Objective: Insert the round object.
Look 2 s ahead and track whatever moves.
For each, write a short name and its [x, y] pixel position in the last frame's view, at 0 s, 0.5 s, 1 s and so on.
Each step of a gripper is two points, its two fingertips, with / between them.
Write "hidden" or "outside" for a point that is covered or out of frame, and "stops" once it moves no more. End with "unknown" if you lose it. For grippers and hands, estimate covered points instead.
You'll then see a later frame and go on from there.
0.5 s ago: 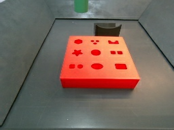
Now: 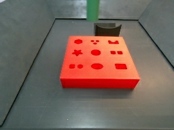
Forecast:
green cylinder: [93, 9] [96, 14] [101, 26] [98, 35] [96, 40]
robot gripper: outside [89, 9]/[105, 8] [95, 24]/[108, 24] [92, 33]/[105, 33] [91, 39]/[103, 39]

